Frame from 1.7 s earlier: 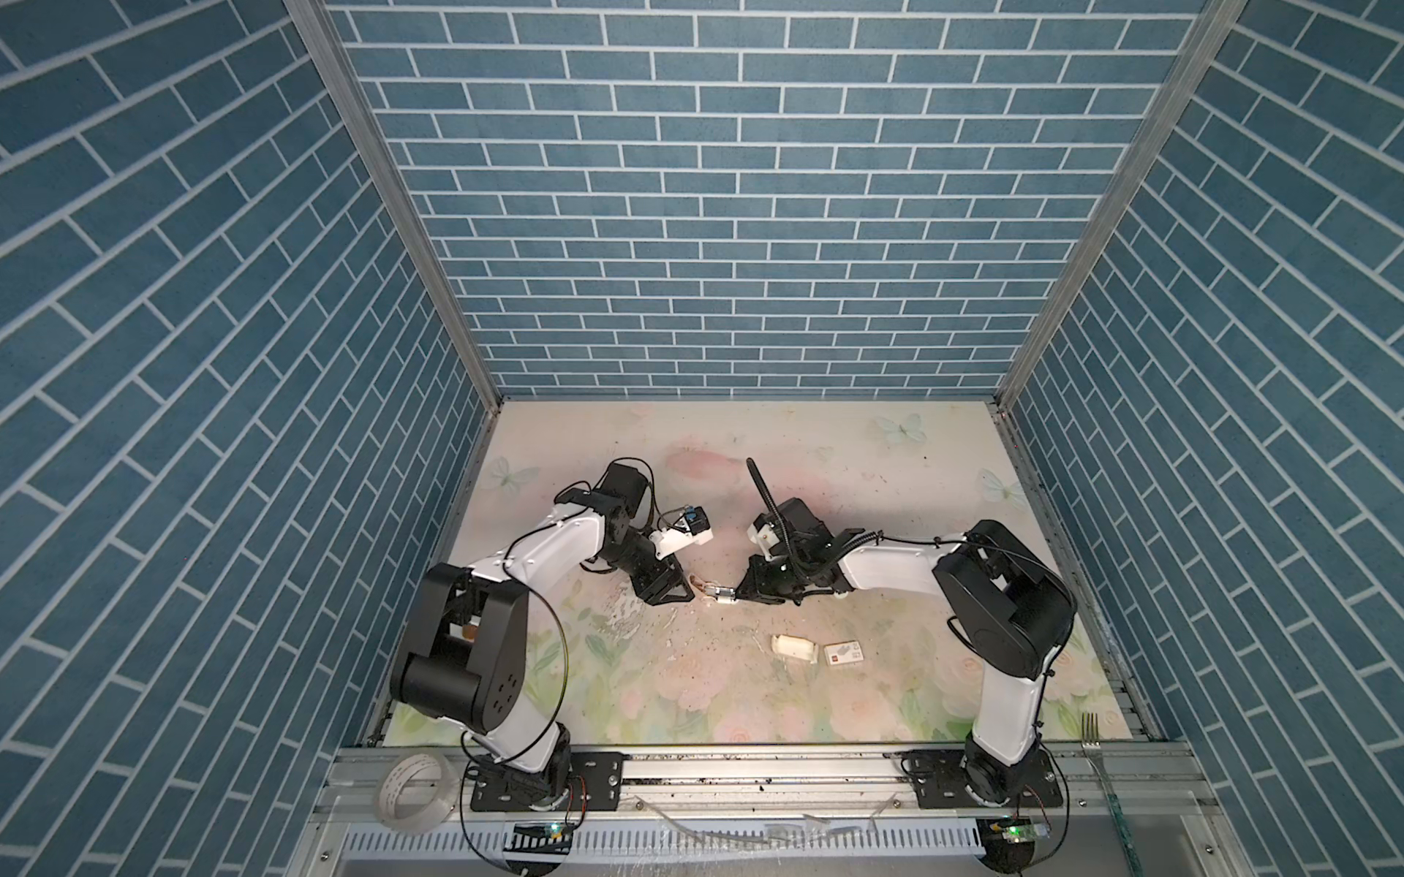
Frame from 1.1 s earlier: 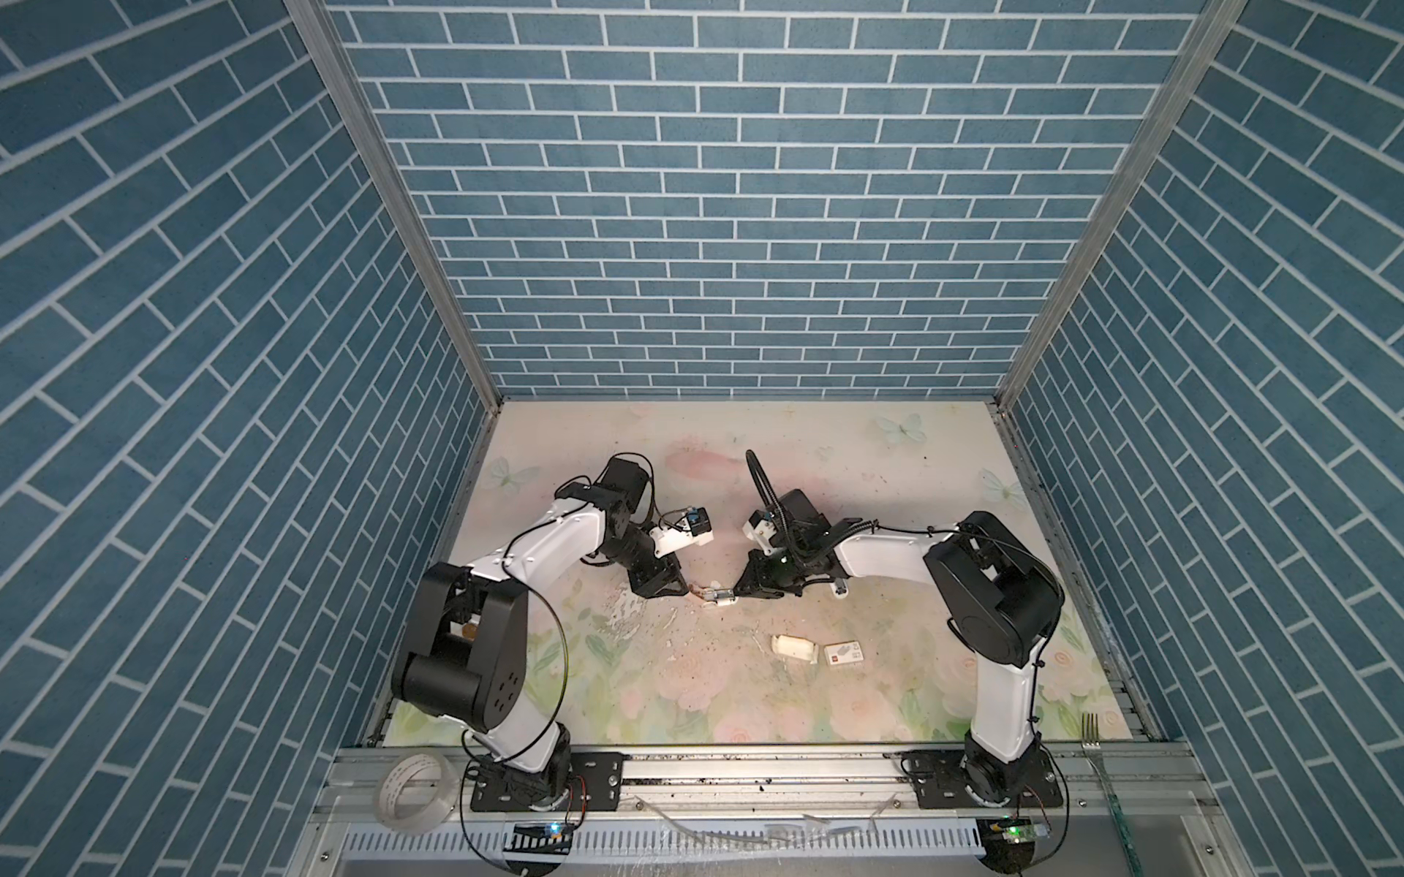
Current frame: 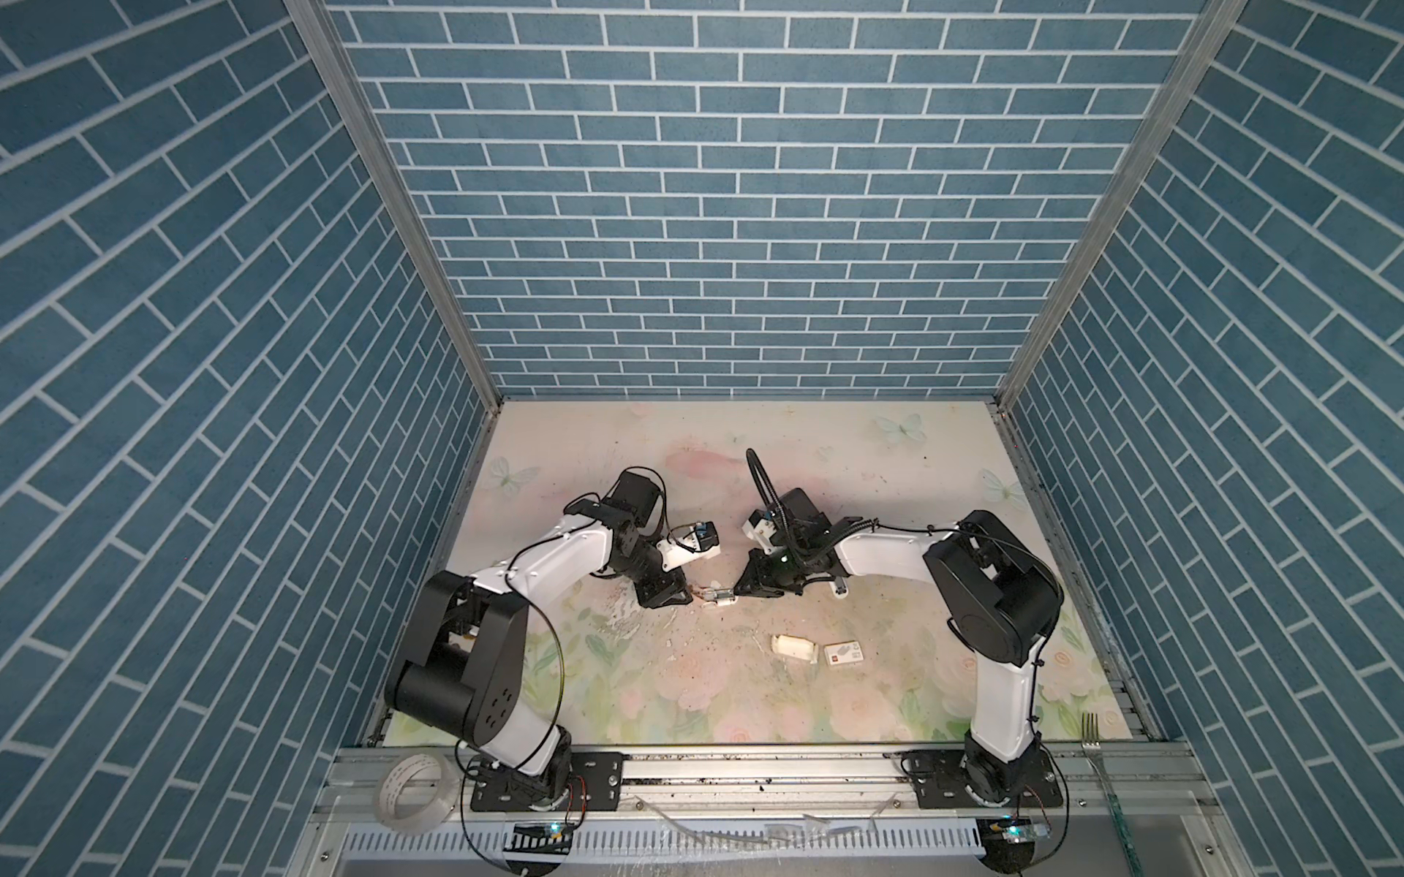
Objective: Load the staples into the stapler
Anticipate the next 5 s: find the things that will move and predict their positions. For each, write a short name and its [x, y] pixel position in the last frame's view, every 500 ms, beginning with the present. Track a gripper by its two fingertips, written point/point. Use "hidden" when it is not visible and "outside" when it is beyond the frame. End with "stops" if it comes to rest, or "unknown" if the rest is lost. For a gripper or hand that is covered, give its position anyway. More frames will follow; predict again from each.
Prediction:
robot's left gripper: [683, 582]/[689, 602] [686, 588]/[690, 600] [689, 590]/[692, 602] [712, 580]/[715, 592] [720, 581]/[723, 592] [723, 582]/[726, 594] [718, 588]/[721, 600] [720, 590]/[722, 601] stops
robot's right gripper: [734, 593]/[737, 593] [734, 592]/[736, 593] [734, 591]/[736, 591] [734, 590]/[735, 590] [733, 588]/[734, 589] [734, 588]/[735, 588] [746, 584]/[747, 584] [771, 558]/[773, 558] [809, 577]/[811, 577] [828, 593]/[830, 593] [830, 591]/[834, 591]

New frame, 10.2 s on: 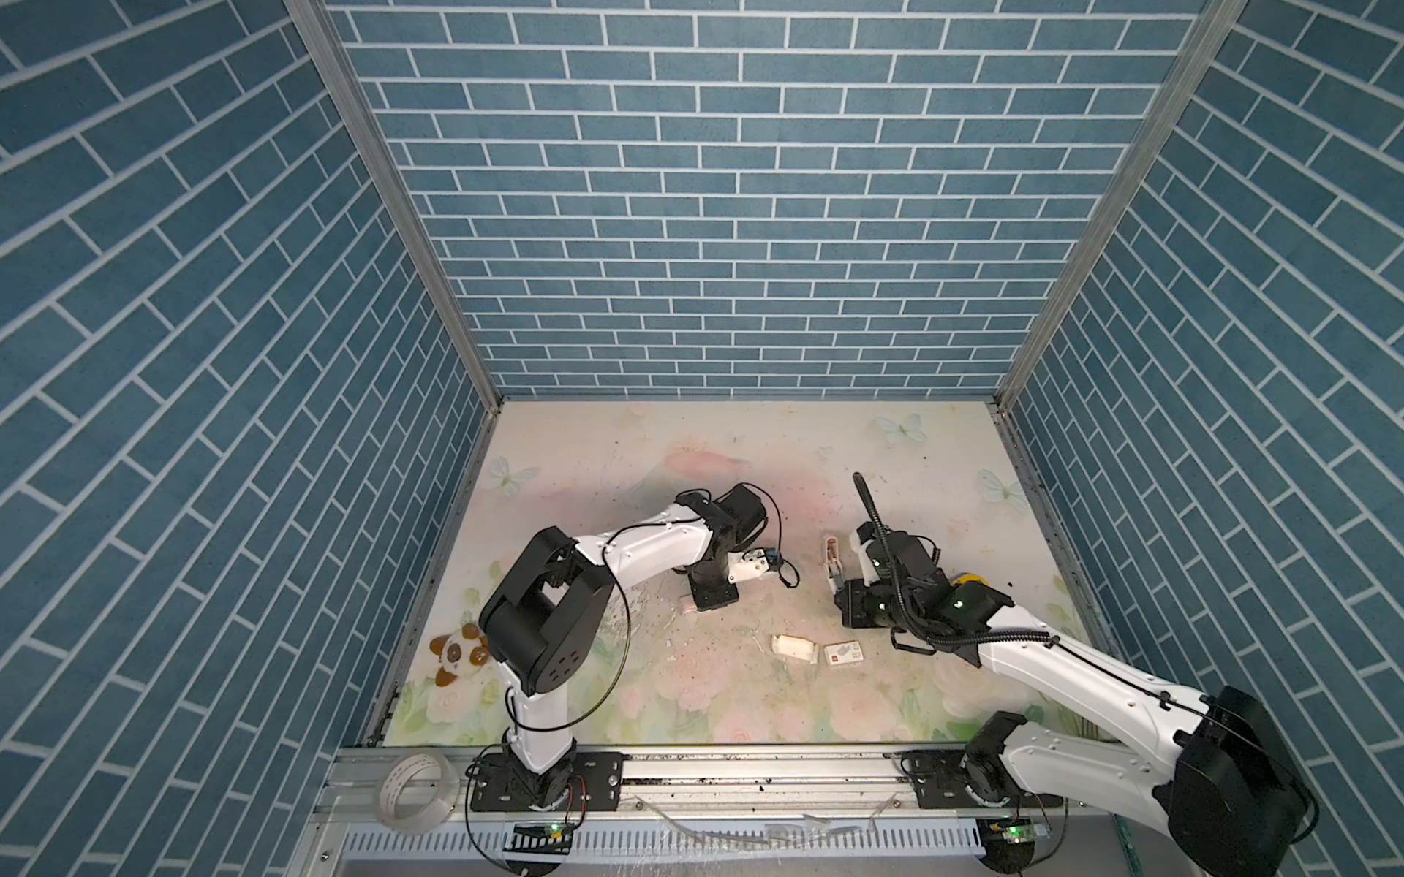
small pink stapler: [834, 563] [834, 563] [834, 563] [834, 563] [834, 563] [834, 563] [832, 563] [819, 565] [796, 568] stops
robot's left gripper: [710, 591]/[714, 603] [708, 591]/[712, 603] [707, 588]/[711, 605] [705, 576]/[713, 607] [713, 566]/[721, 604] [715, 565]/[723, 606] [712, 565]/[721, 606] [704, 558]/[714, 599] [697, 558]/[709, 598] [702, 557]/[713, 597] [715, 545]/[727, 584]
robot's right gripper: [836, 598]/[840, 598] [836, 597]/[841, 597] [837, 595]/[843, 595] [835, 591]/[857, 591] [836, 582]/[865, 579] [819, 573]/[845, 568] [821, 575]/[840, 570] [813, 577]/[826, 572] [786, 586]/[806, 574] [795, 577]/[818, 564] [802, 608]/[816, 603]

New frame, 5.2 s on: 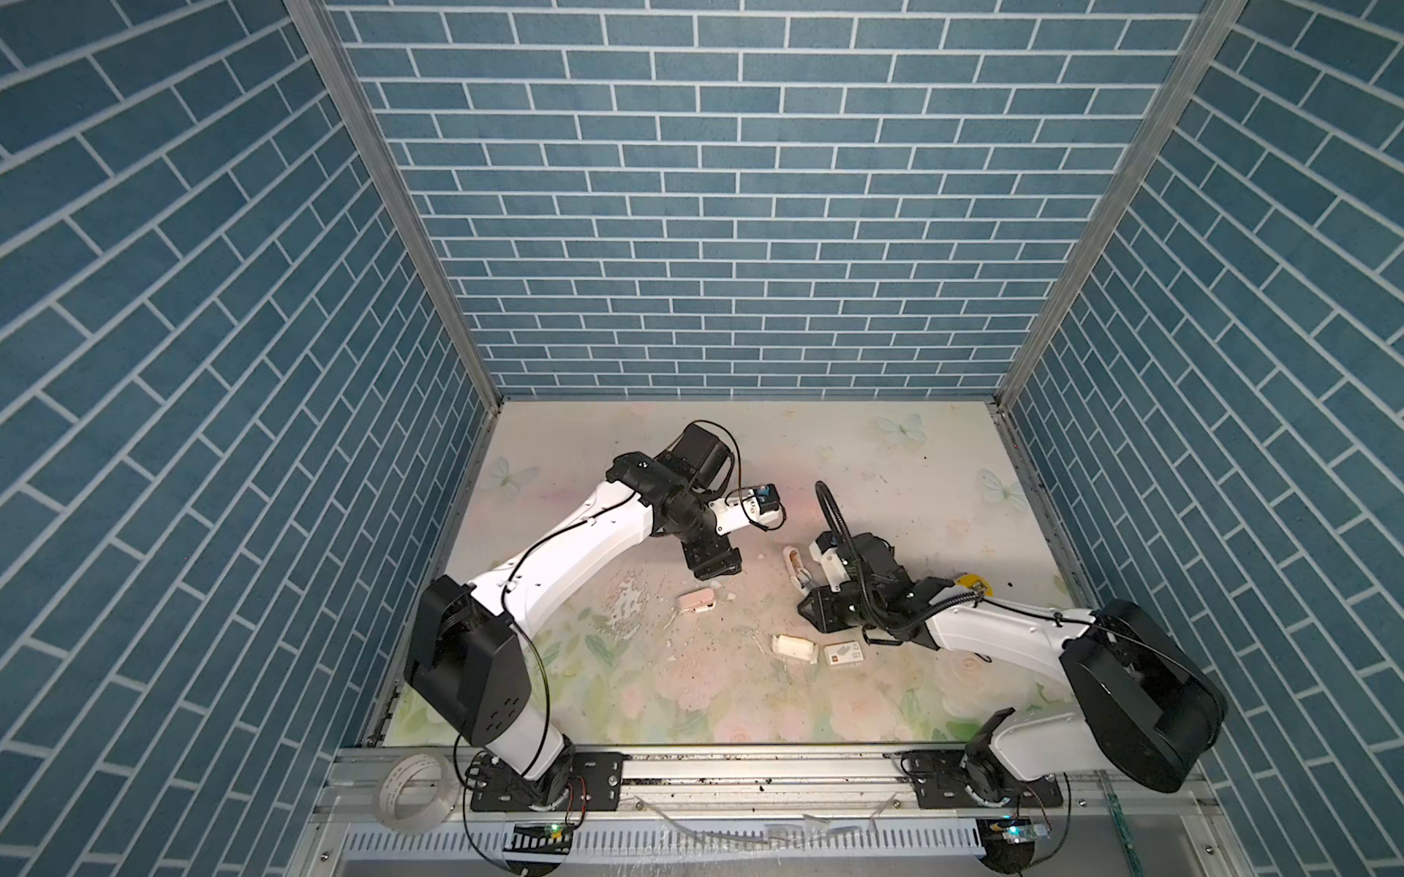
small pink stapler: [801, 572] [798, 574] [805, 574] [807, 574] [806, 575] [805, 576] [800, 581] [791, 587] stops
robot's left gripper: [724, 532]/[737, 571] [728, 531]/[741, 570] [747, 542]/[758, 578] [776, 555]/[784, 587] [783, 560]/[788, 581] [786, 564]/[789, 576] [786, 566]/[789, 577] [774, 573]/[777, 585] [759, 582]/[761, 594] [764, 583]/[766, 595] [770, 581]/[772, 594]
robot's right gripper: [800, 609]/[812, 607] [803, 597]/[814, 596] [815, 597]/[828, 597] [855, 586]/[868, 591] [845, 575]/[855, 581] [833, 568]/[843, 574] [826, 571]/[834, 576] [826, 564]/[834, 569] [829, 565]/[837, 570] [837, 580]/[846, 584] [819, 596]/[827, 600]

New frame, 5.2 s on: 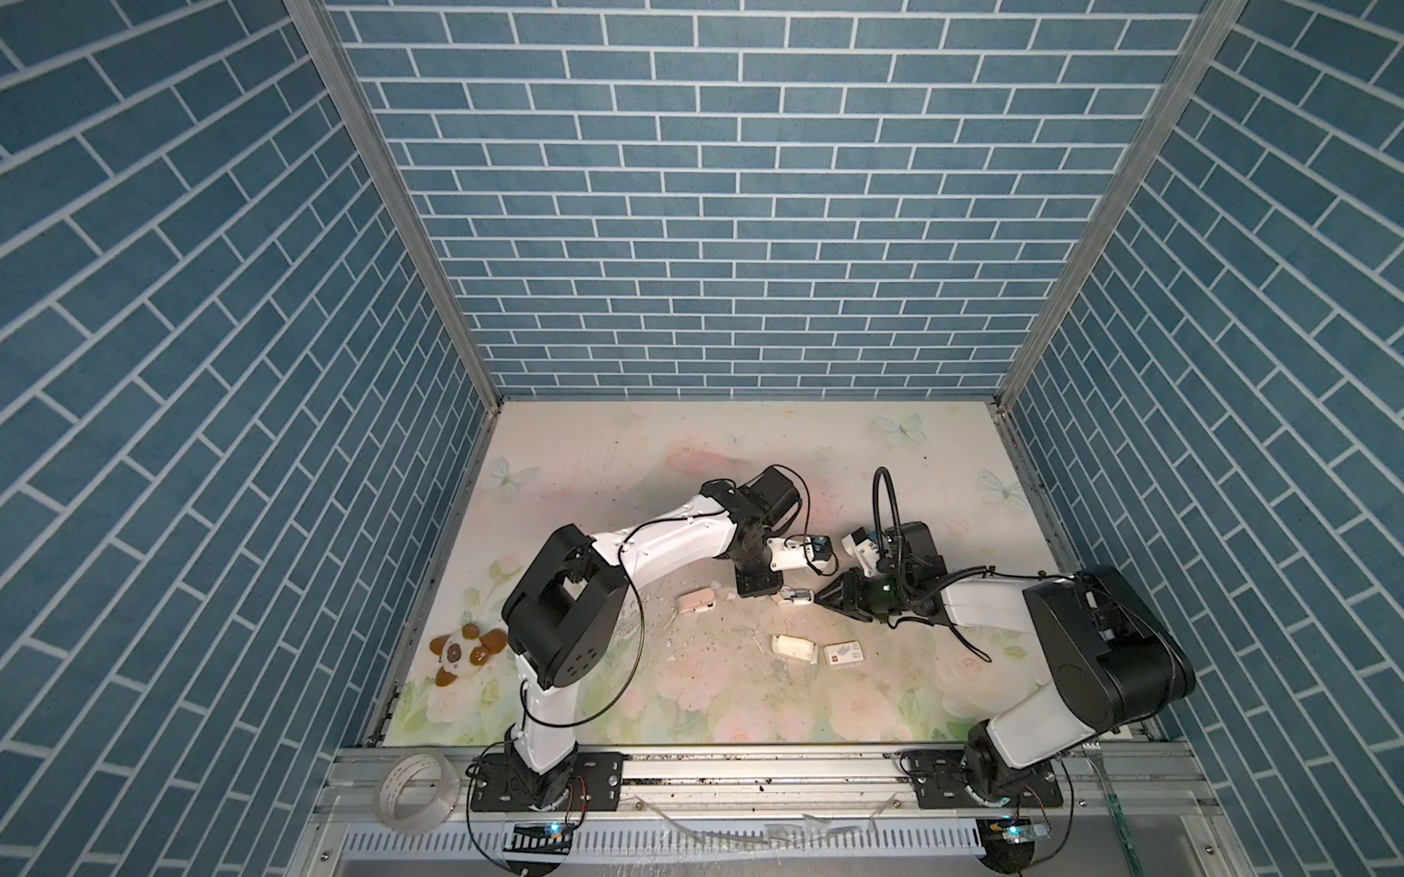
robot's left gripper: [771, 581]/[773, 593] [778, 579]/[779, 592] [799, 583]/[800, 595] [807, 585]/[808, 597] [811, 588]/[812, 600] [810, 593]/[811, 604] [810, 591]/[811, 603] [801, 594]/[802, 606] [798, 590]/[799, 608] [793, 573]/[796, 608] [713, 515]/[737, 565]
robot's right gripper: [815, 599]/[823, 603] [812, 593]/[819, 597] [819, 589]/[827, 592] [853, 581]/[863, 585] [881, 603]/[891, 607] [888, 617]/[899, 621] [889, 617]/[901, 622] [889, 618]/[902, 623] [890, 618]/[903, 622] [887, 607]/[905, 613] [895, 554]/[933, 559]

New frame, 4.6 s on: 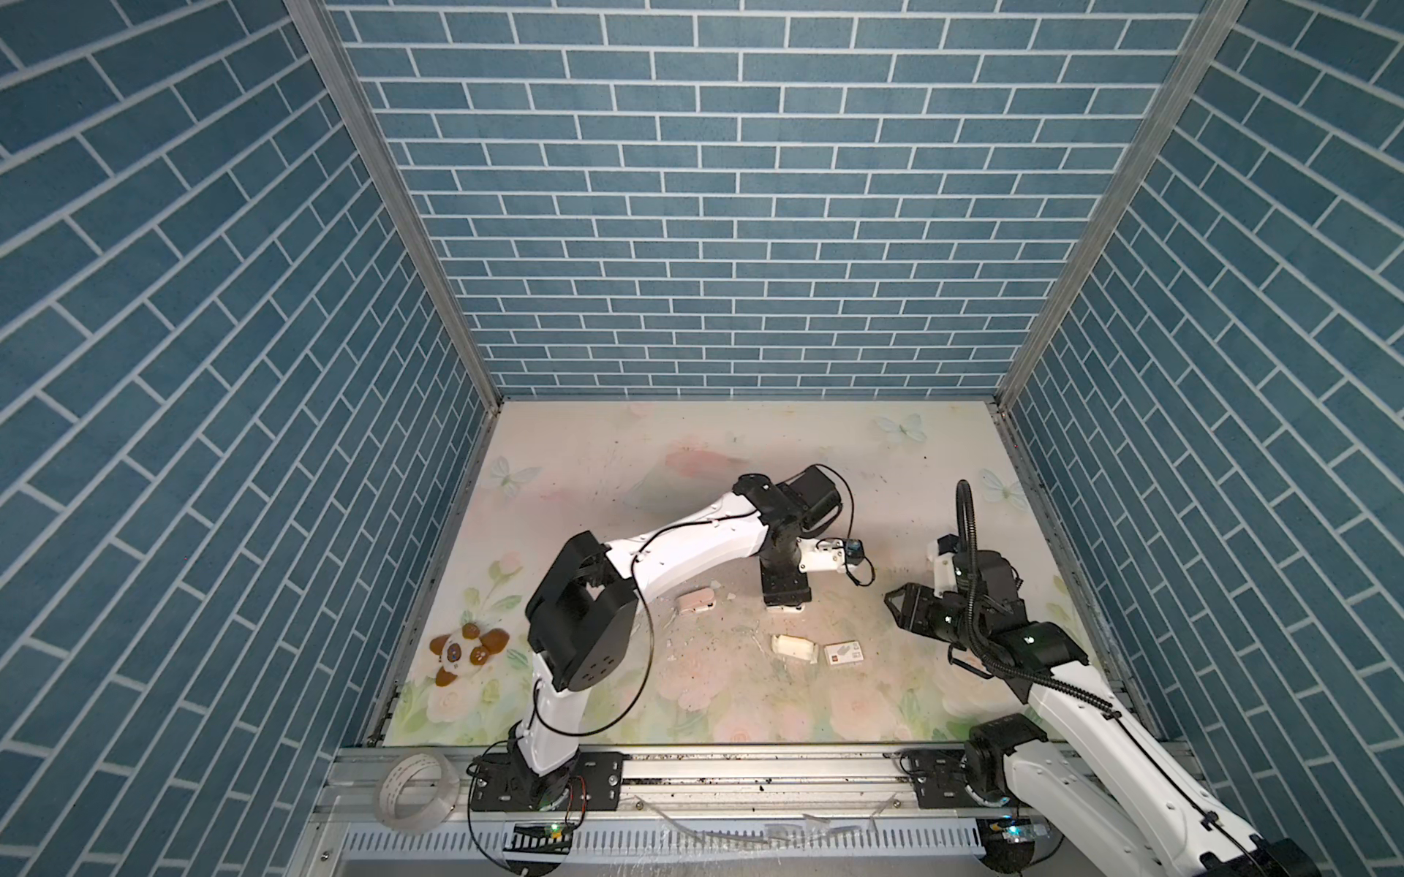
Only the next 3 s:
robot's left gripper: [788, 563]/[793, 604] [693, 516]/[722, 563] [610, 520]/[655, 540] [572, 519]/[621, 528] stops
robot's right gripper: [887, 598]/[910, 605] [891, 547]/[943, 552] [944, 533]/[1002, 543] [943, 525]/[998, 535] [934, 520]/[987, 529] stops

